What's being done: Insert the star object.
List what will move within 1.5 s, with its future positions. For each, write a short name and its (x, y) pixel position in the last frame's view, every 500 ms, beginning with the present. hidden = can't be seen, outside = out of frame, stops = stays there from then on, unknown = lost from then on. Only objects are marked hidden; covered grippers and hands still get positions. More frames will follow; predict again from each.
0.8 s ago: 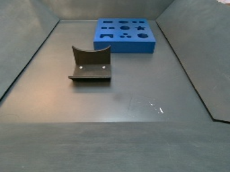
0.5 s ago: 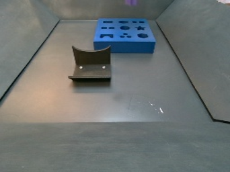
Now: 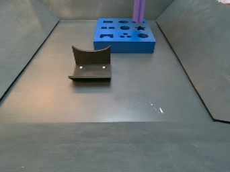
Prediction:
purple star peg: (139, 11) (141, 13) (142, 15) (140, 15)

